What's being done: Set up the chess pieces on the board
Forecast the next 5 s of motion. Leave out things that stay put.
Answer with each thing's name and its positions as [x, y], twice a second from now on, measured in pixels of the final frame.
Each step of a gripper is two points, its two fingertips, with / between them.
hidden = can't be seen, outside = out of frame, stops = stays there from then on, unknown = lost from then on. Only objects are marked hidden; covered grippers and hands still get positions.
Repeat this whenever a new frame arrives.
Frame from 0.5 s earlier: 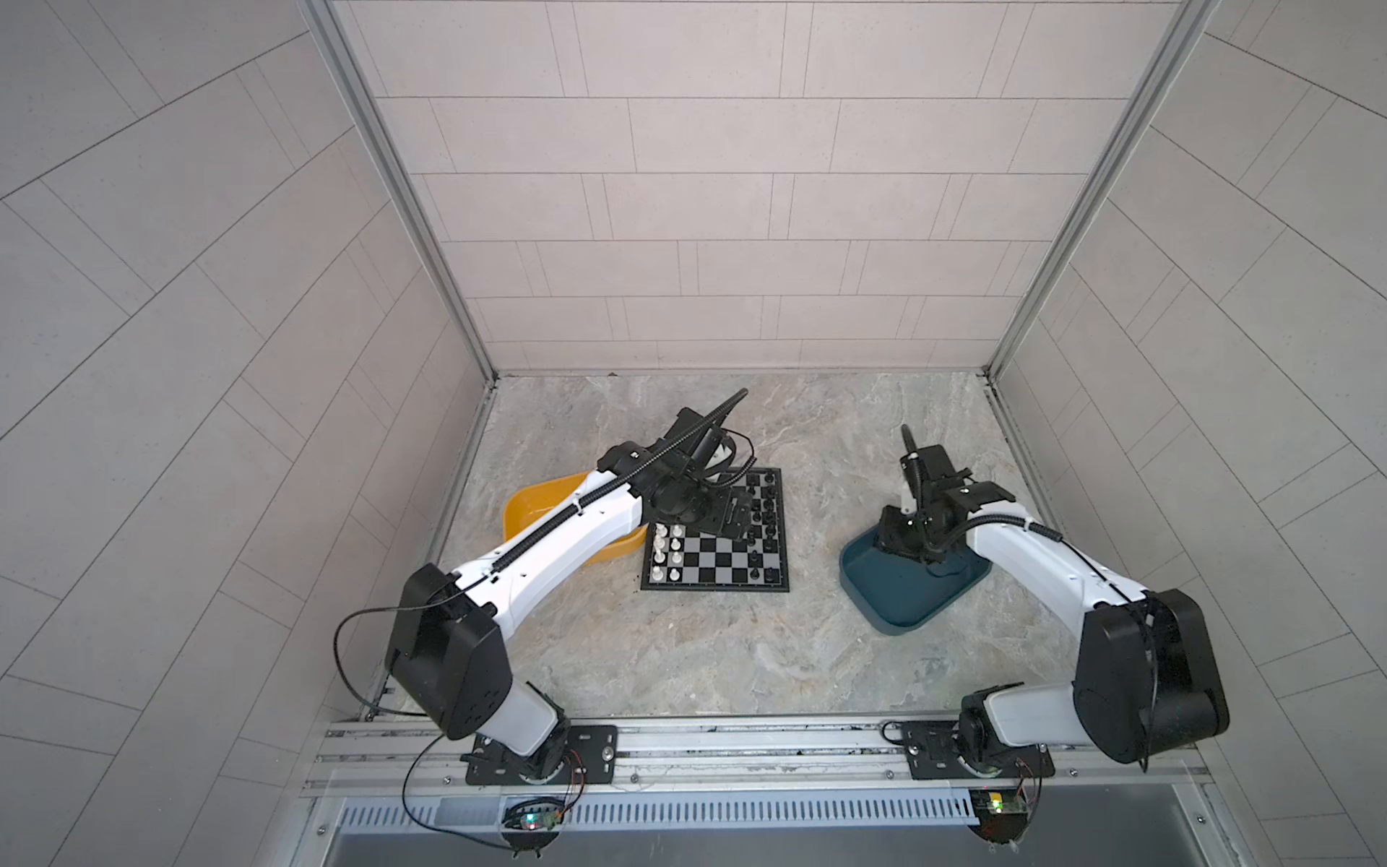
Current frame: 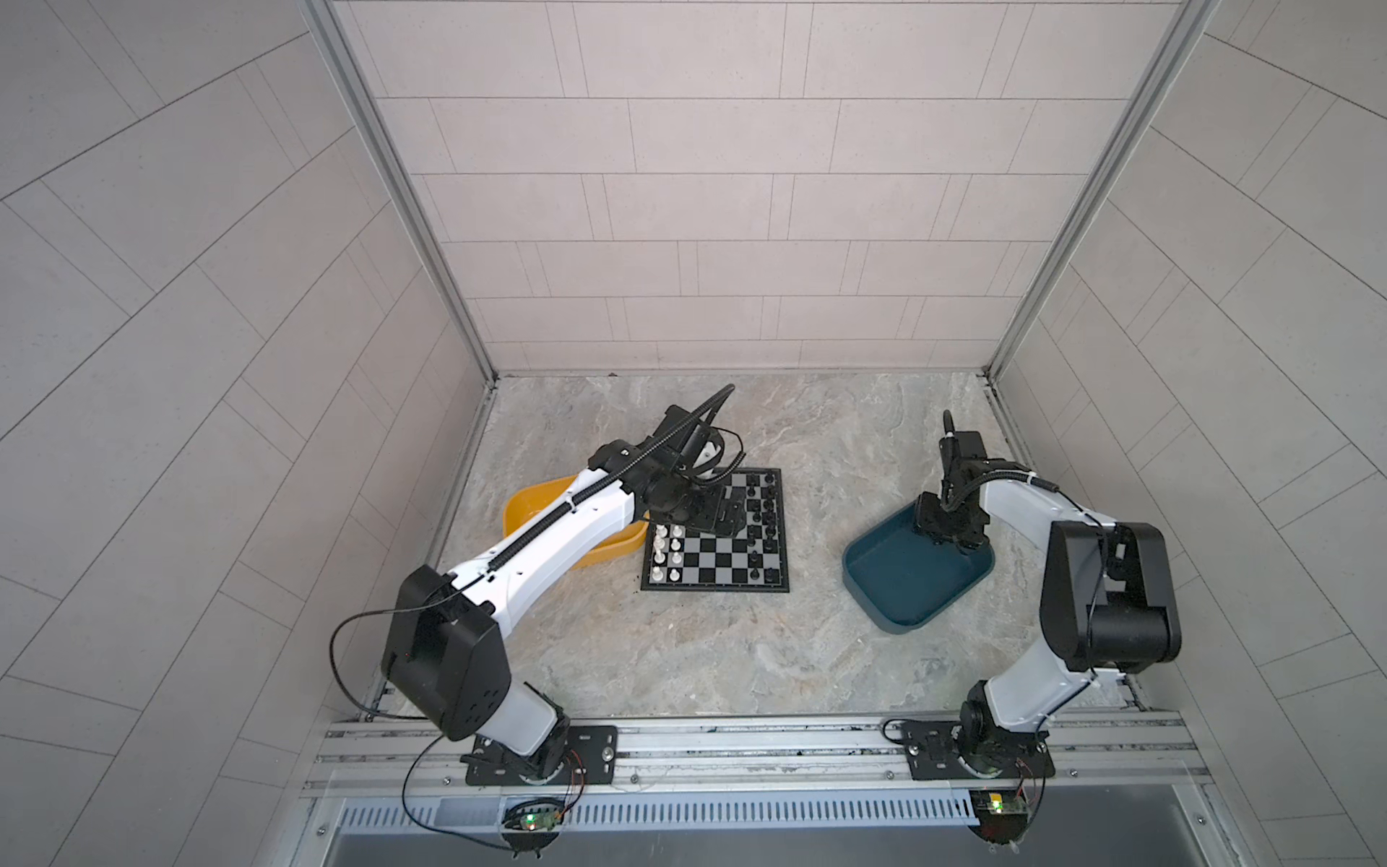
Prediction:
black chess piece: hidden hidden hidden hidden hidden hidden [916, 496] [877, 492] [873, 481] stops
left gripper: [739, 533]/[746, 512] [738, 533]/[744, 512] [737, 533]/[743, 512] [738, 533]/[744, 512] [741, 533]/[746, 512] [746, 531]/[750, 510] [789, 507]/[792, 495] [855, 506]/[857, 497] [875, 494]/[871, 484] stops
right gripper: [915, 529]/[923, 514] [916, 528]/[923, 514] [917, 527]/[923, 514] [914, 523]/[920, 512] [912, 518]/[919, 509] [913, 517]/[919, 508] [916, 499]/[916, 490] [875, 495]/[879, 485] [870, 481]/[873, 472] stops

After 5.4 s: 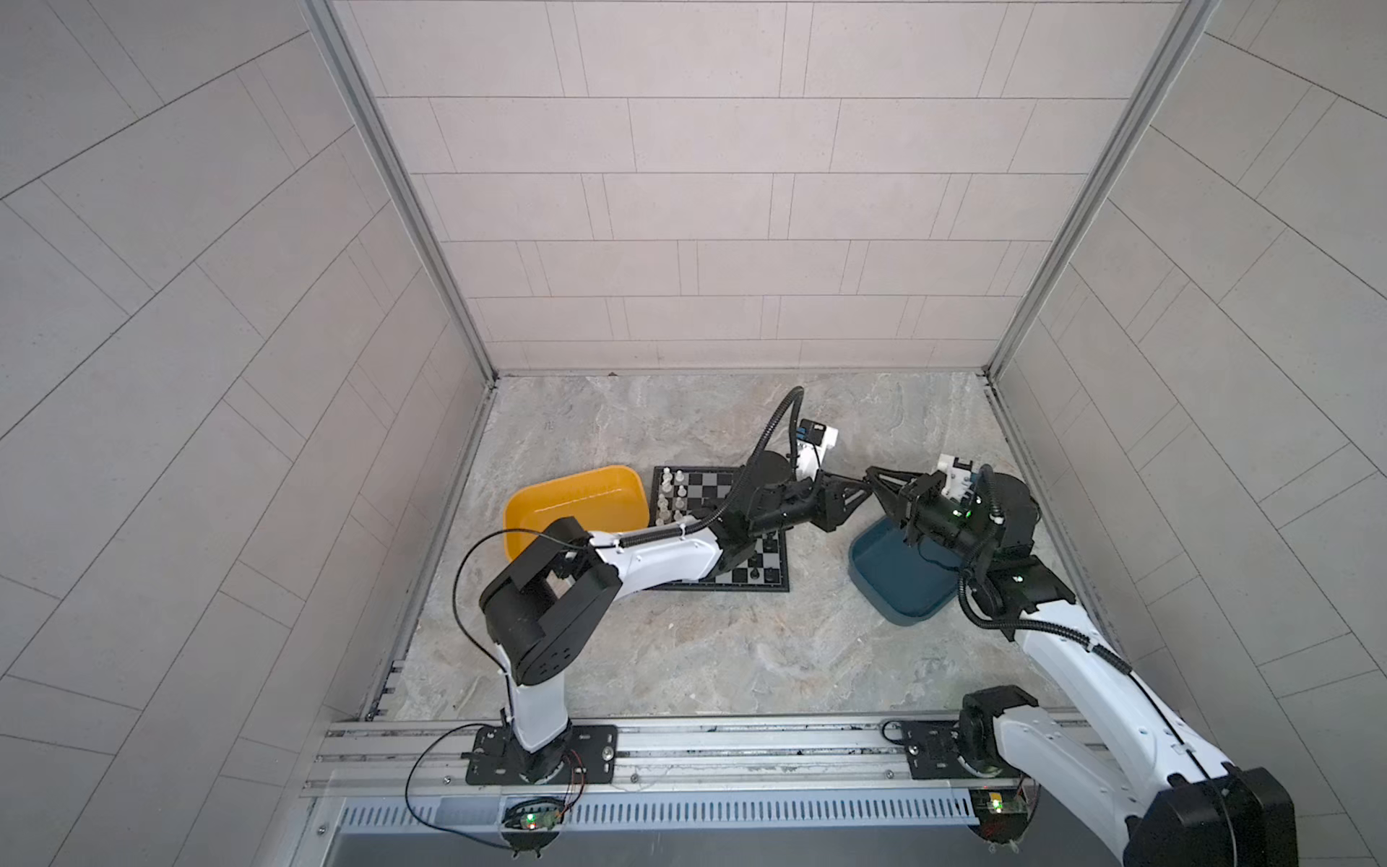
black chess piece: [871, 481] [861, 481] [817, 477] hidden hidden hidden hidden hidden hidden [772, 561] [772, 561]
left gripper: [873, 488]/[869, 481] [863, 487]/[859, 480] [815, 483]/[813, 475] [761, 553]/[769, 546] [772, 559]/[780, 551] [769, 564]/[778, 555] [769, 564]/[779, 554] [762, 542]/[773, 527] [745, 470]/[750, 452] [704, 437]/[707, 417] [613, 478]/[624, 466]
right gripper: [867, 481]/[869, 470] [870, 489]/[867, 470] [878, 501]/[865, 470] [884, 522]/[871, 496] [893, 544]/[878, 514] [895, 551]/[880, 520] [898, 556]/[883, 525] [902, 544]/[889, 513] [910, 506]/[903, 473] [913, 487]/[912, 453] [910, 504]/[912, 472]

